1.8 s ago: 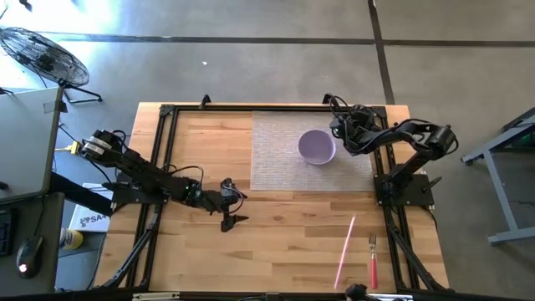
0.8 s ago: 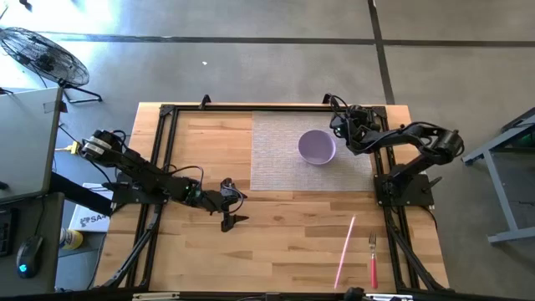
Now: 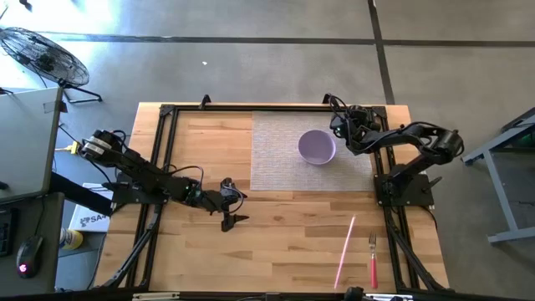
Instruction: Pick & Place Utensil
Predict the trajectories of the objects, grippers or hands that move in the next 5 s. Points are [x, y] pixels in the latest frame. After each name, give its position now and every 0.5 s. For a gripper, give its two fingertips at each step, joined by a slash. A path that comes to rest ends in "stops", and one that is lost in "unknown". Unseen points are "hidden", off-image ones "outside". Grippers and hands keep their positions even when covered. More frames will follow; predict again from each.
robot's right gripper: [345, 114]/[364, 118] [343, 118]/[361, 122] [344, 121]/[362, 124] [341, 119]/[360, 122] [339, 124]/[357, 125] [338, 128]/[356, 130] [341, 130]/[359, 132] [341, 128]/[357, 131] [325, 142]/[337, 140] [329, 181]/[338, 178] [347, 230]/[358, 227]

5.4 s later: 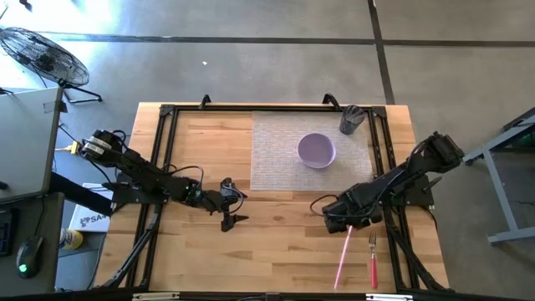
pink straw: [344, 253] [346, 253] [353, 257] [349, 252] [331, 226] [348, 180] [364, 134] [370, 107] [360, 107] hidden hidden
robot's right gripper: [345, 233]/[356, 230] [343, 235]/[350, 233] [344, 232]/[346, 232] [342, 232]/[342, 231] [326, 205]/[326, 205] [342, 146]/[342, 145] [369, 116]/[369, 116] [383, 100]/[383, 100] [361, 101]/[363, 101] [355, 100]/[364, 99] [332, 107]/[339, 102]

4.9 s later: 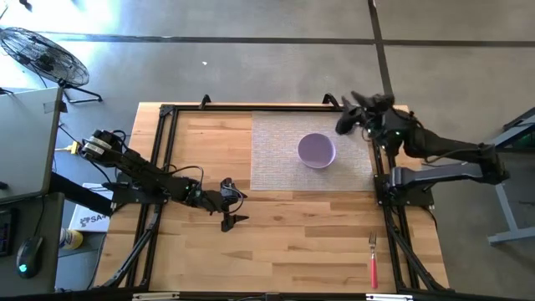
fork with pink handle: [374, 261] [374, 261] [374, 261] [374, 261] [374, 261] [374, 261] [374, 261] [372, 262] [369, 263] [357, 258] [336, 241]
robot's left gripper: [247, 198]/[249, 217] [247, 198]/[249, 217] [247, 198]/[249, 217] [247, 198]/[249, 217] [247, 198]/[249, 217] [247, 198]/[249, 217] [249, 197]/[251, 216] [256, 191]/[257, 212] stops
robot's right gripper: [342, 97]/[351, 93] [300, 165]/[304, 158] [300, 225]/[305, 219] [335, 265]/[344, 261] [362, 272]/[371, 267] [370, 273]/[378, 269] [371, 271]/[378, 266] [370, 271]/[376, 266] [369, 269]/[372, 267] [356, 265]/[359, 263] [336, 245]/[339, 243]

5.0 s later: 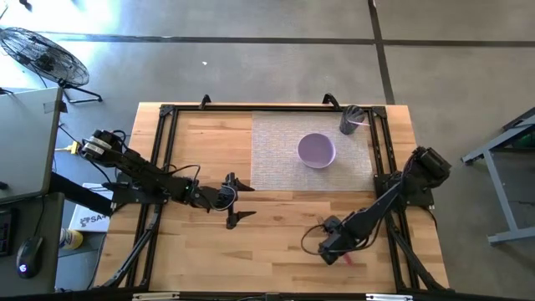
fork with pink handle: [336, 241] [315, 215] [313, 211] [313, 210] [313, 209] [313, 205] [312, 204] [311, 202] [312, 200] [312, 197] [312, 193]
robot's right gripper: [336, 245]/[339, 243] [317, 216]/[320, 214] [311, 210]/[314, 206] [306, 206]/[310, 202] [307, 203]/[308, 202] [304, 197]/[304, 197] [305, 201]/[308, 195] [298, 196]/[301, 191] [298, 195]/[300, 191] stops

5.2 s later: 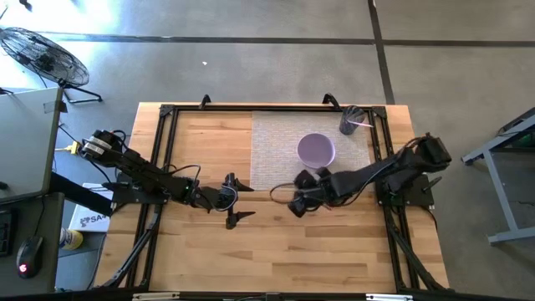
fork with pink handle: [312, 191] [324, 168] [325, 162] stops
robot's left gripper: [254, 191]/[255, 212] [254, 191]/[255, 212] [254, 191]/[255, 212] [254, 191]/[255, 212] [254, 191]/[255, 212] [254, 192]/[256, 212] [250, 205]/[249, 228] [213, 188]/[227, 203] [186, 190]/[205, 195] [185, 192]/[204, 195] [199, 190]/[216, 196]
robot's right gripper: [298, 188]/[299, 188] [321, 159]/[321, 159] [316, 154]/[316, 154] [317, 149]/[318, 149] [313, 144]/[316, 142] [290, 177]/[293, 174] [285, 201]/[287, 197] [281, 199]/[282, 194] [278, 190]/[280, 186] stops

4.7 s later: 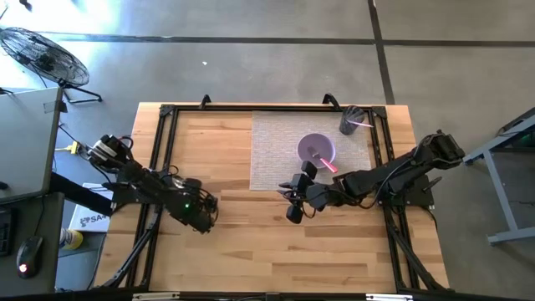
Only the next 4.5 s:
spoon with yellow handle: hidden [206, 198] [207, 199] [207, 199] [208, 197] [209, 196] [209, 194] [212, 191] [214, 188] [218, 185]
robot's left gripper: [191, 193]/[209, 197] [208, 191]/[225, 199] [216, 193]/[230, 204] [217, 193]/[232, 203] [218, 193]/[234, 201] [220, 192]/[234, 200] [220, 192]/[231, 199] [221, 189]/[232, 196] [222, 189]/[232, 195] [219, 191]/[226, 195]

